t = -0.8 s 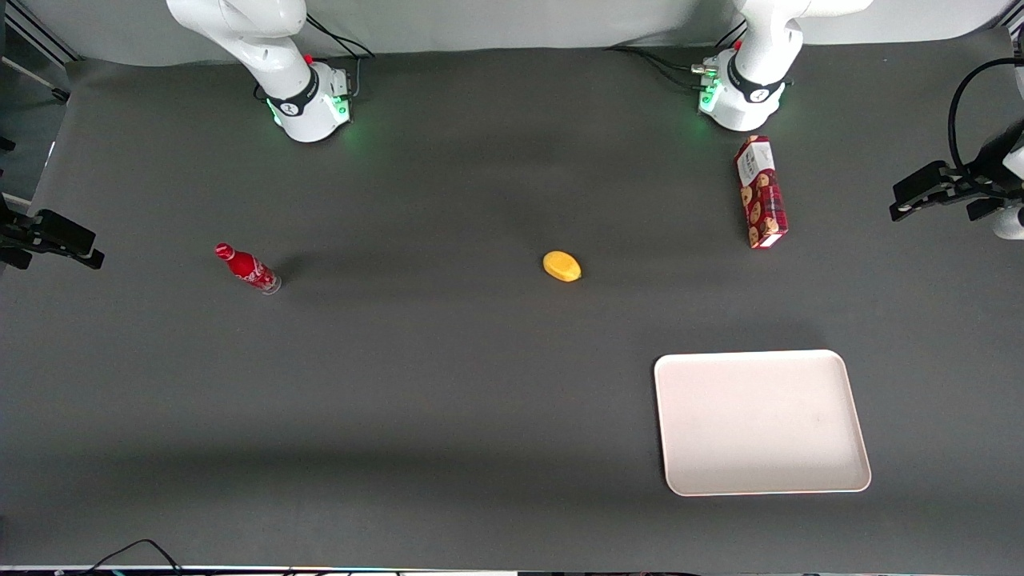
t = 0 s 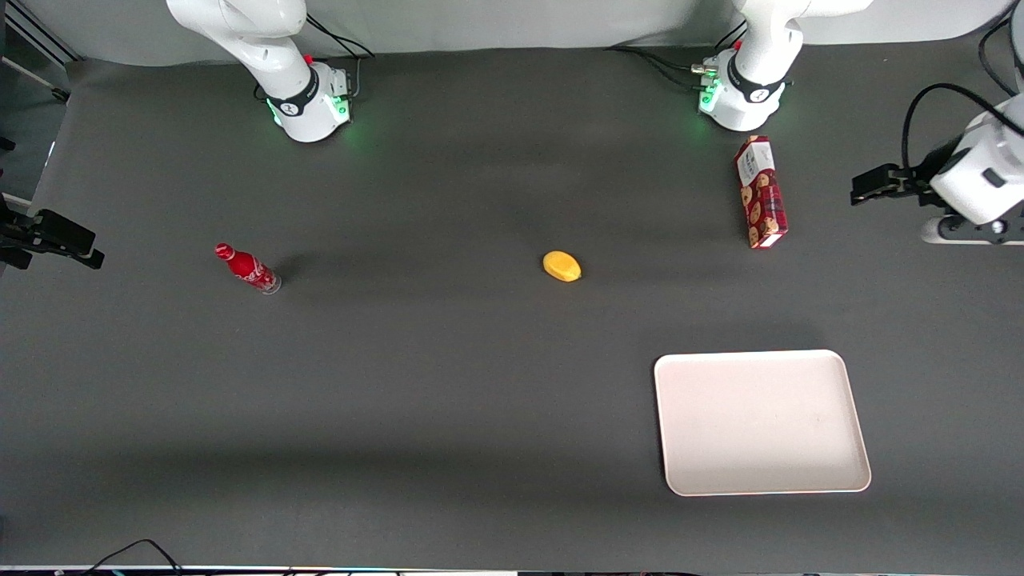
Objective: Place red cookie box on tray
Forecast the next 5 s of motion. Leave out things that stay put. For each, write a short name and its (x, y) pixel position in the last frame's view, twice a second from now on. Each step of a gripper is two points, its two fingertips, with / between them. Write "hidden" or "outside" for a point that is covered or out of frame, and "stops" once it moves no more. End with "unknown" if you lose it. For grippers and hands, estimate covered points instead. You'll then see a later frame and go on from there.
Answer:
red cookie box: (762, 192) (762, 192) (762, 192) (762, 192) (762, 192) (762, 192) (762, 192) (770, 195) (805, 212) (838, 229) (839, 288)
gripper: (855, 200)/(918, 201) (806, 183)/(858, 184) (768, 184)/(813, 185) (755, 193)/(796, 193) (748, 197)/(788, 197) (746, 191)/(786, 191) (752, 190)/(771, 190) (760, 192)/(763, 192) (781, 202)/(784, 202) (834, 225)/(837, 225) (878, 303)/(881, 303)

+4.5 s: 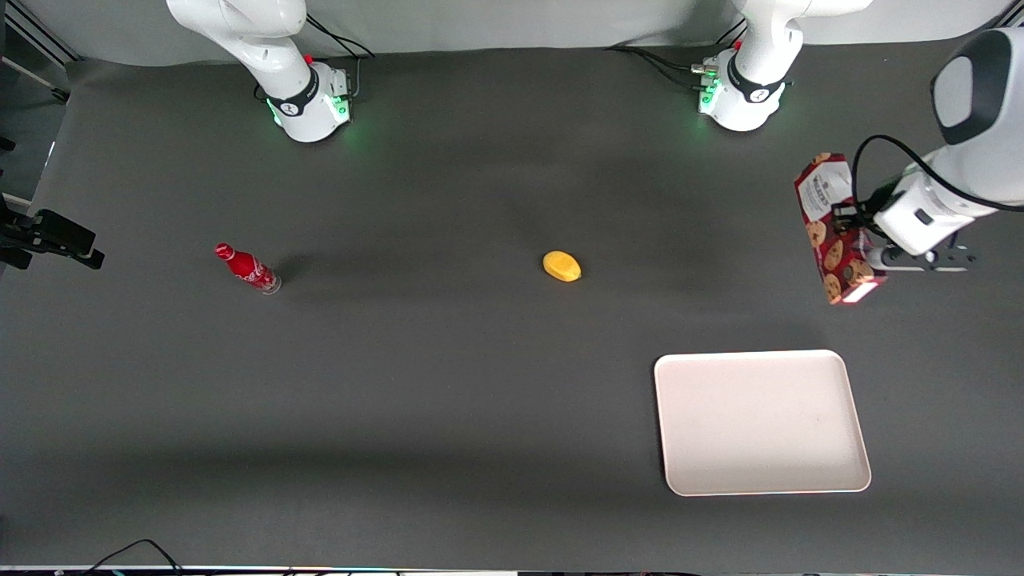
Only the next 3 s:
red cookie box: (838, 229) (839, 288) (840, 347) (842, 406) (841, 417) stops
gripper: (834, 225)/(837, 225) (877, 303)/(881, 303) (901, 397)/(904, 397) (847, 407)/(850, 407) (841, 418)/(849, 418) (856, 423)/(903, 421) (889, 375)/(947, 373)

